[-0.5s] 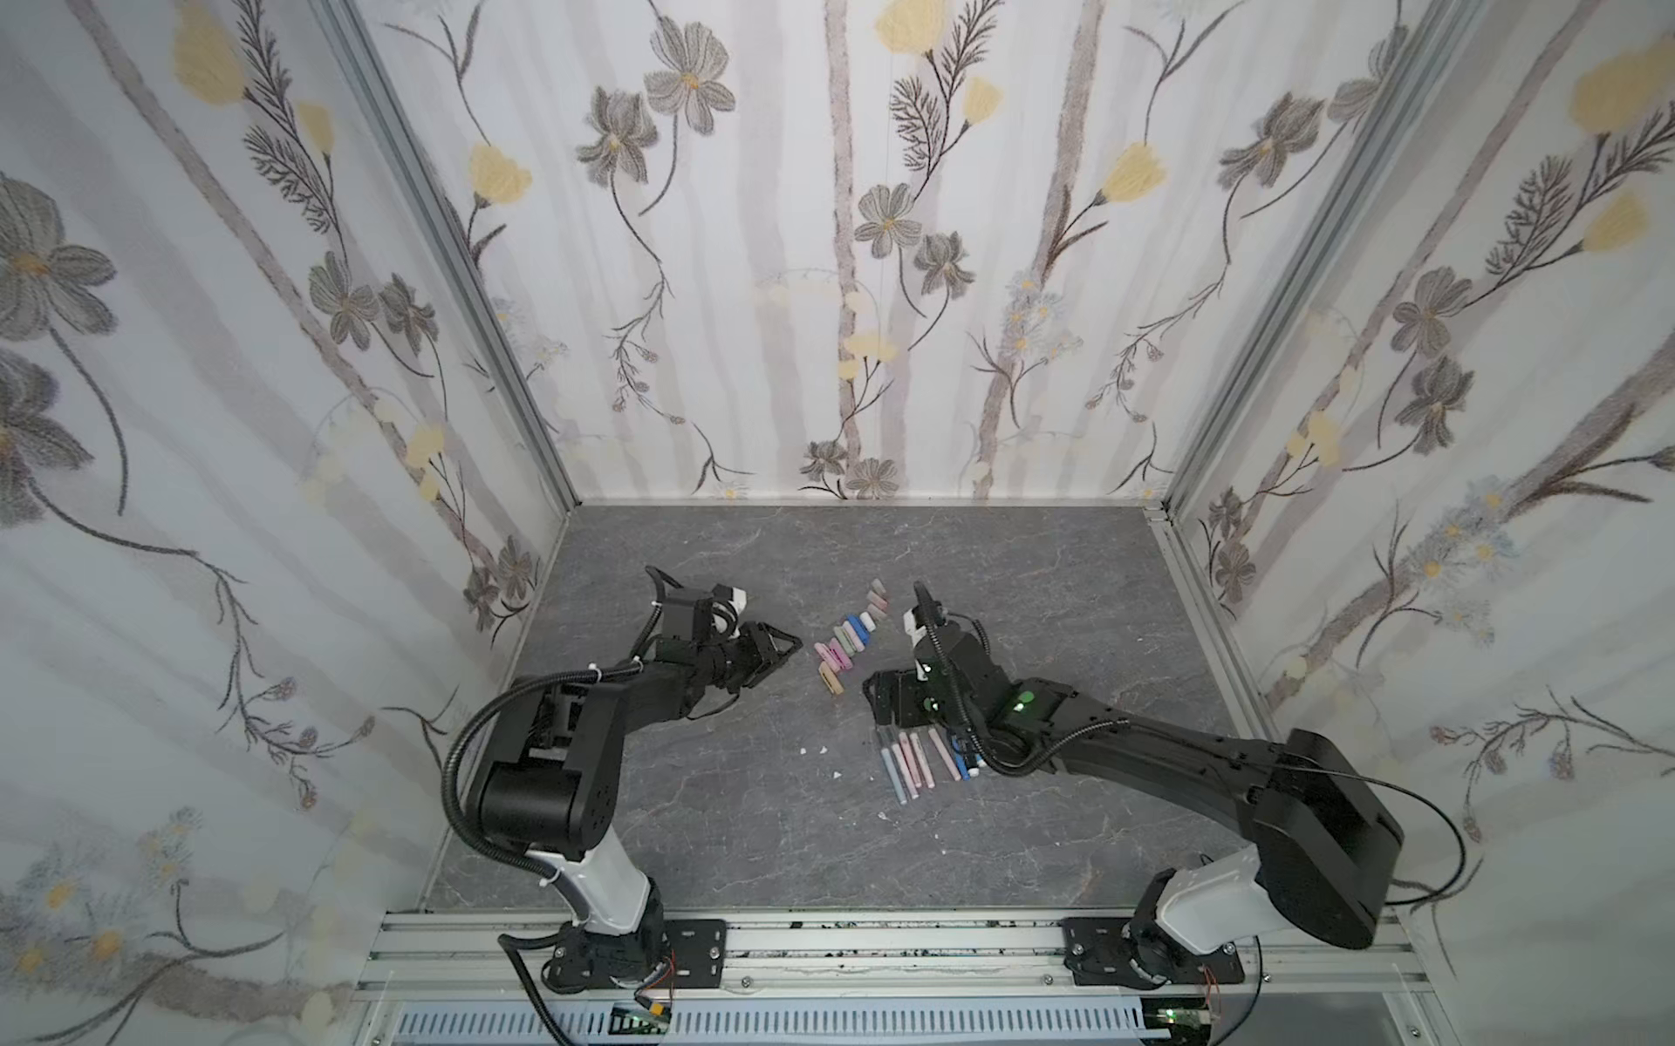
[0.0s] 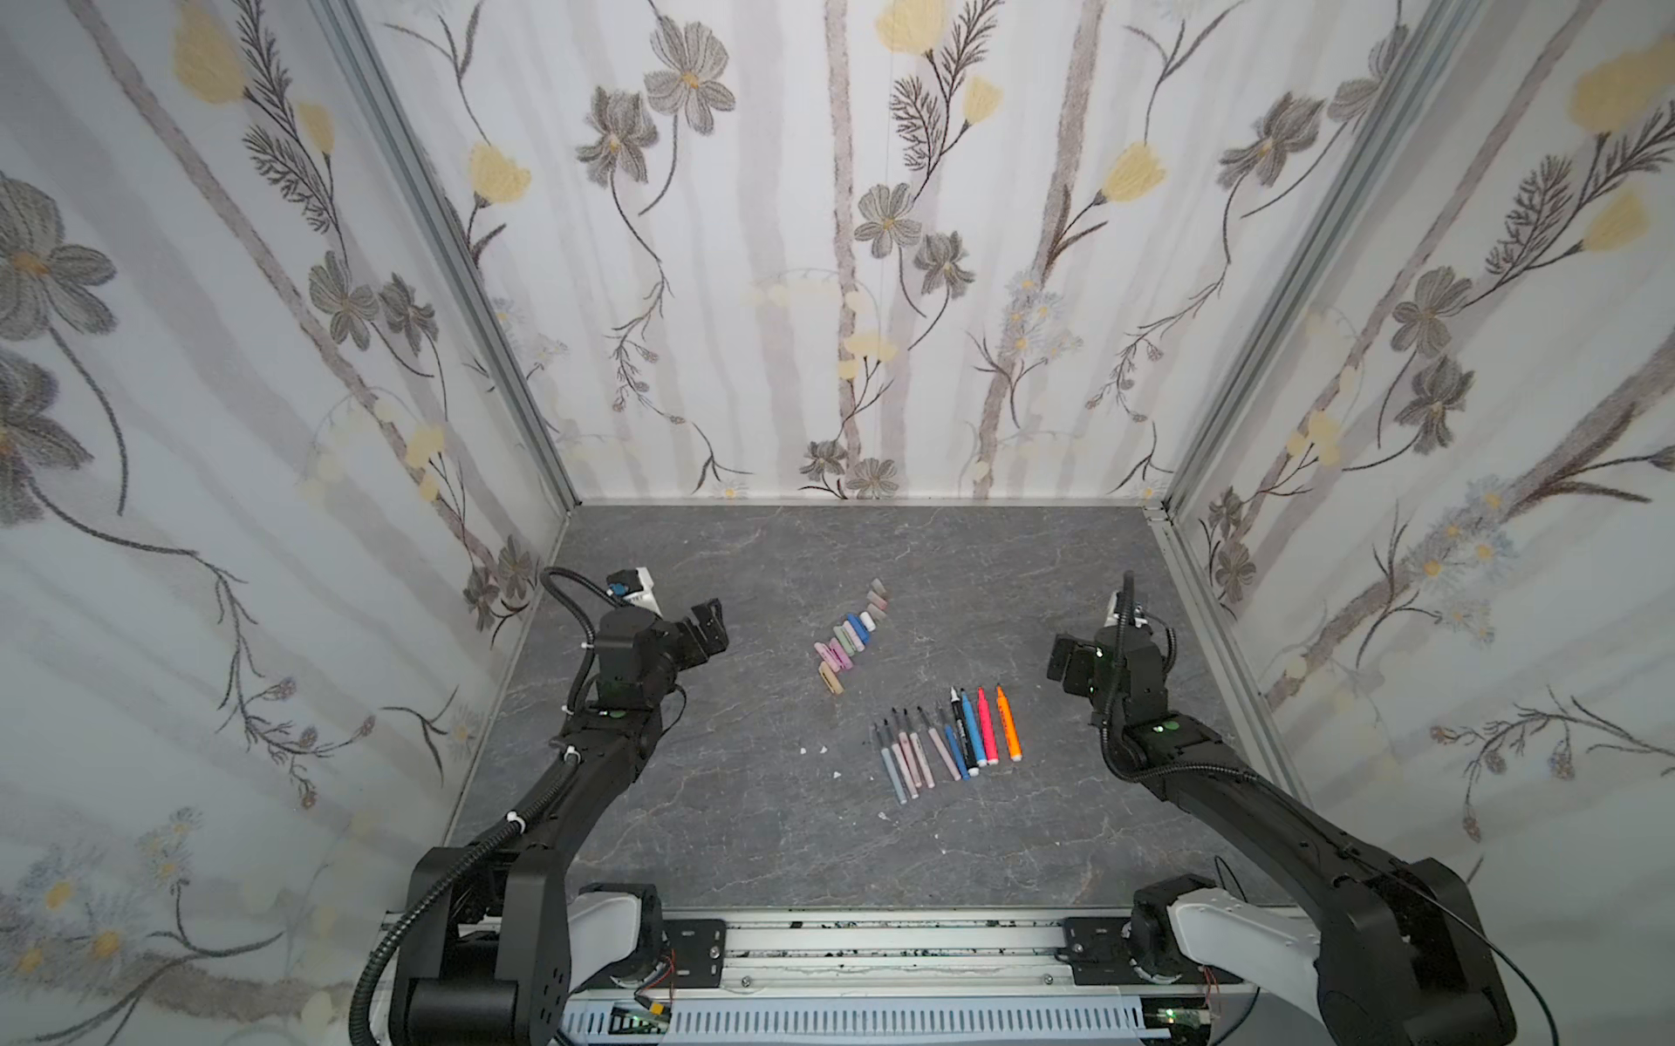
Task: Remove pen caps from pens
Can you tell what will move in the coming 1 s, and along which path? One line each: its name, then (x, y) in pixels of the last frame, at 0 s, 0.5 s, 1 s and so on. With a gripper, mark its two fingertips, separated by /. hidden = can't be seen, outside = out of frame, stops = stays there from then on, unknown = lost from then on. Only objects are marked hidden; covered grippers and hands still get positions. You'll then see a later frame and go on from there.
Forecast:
robot's left gripper: (663, 625)/(718, 605) (623, 662)/(685, 645) (621, 646)/(685, 631)
robot's right gripper: (1067, 632)/(1133, 649) (1118, 654)/(1182, 676) (1101, 629)/(1165, 643)

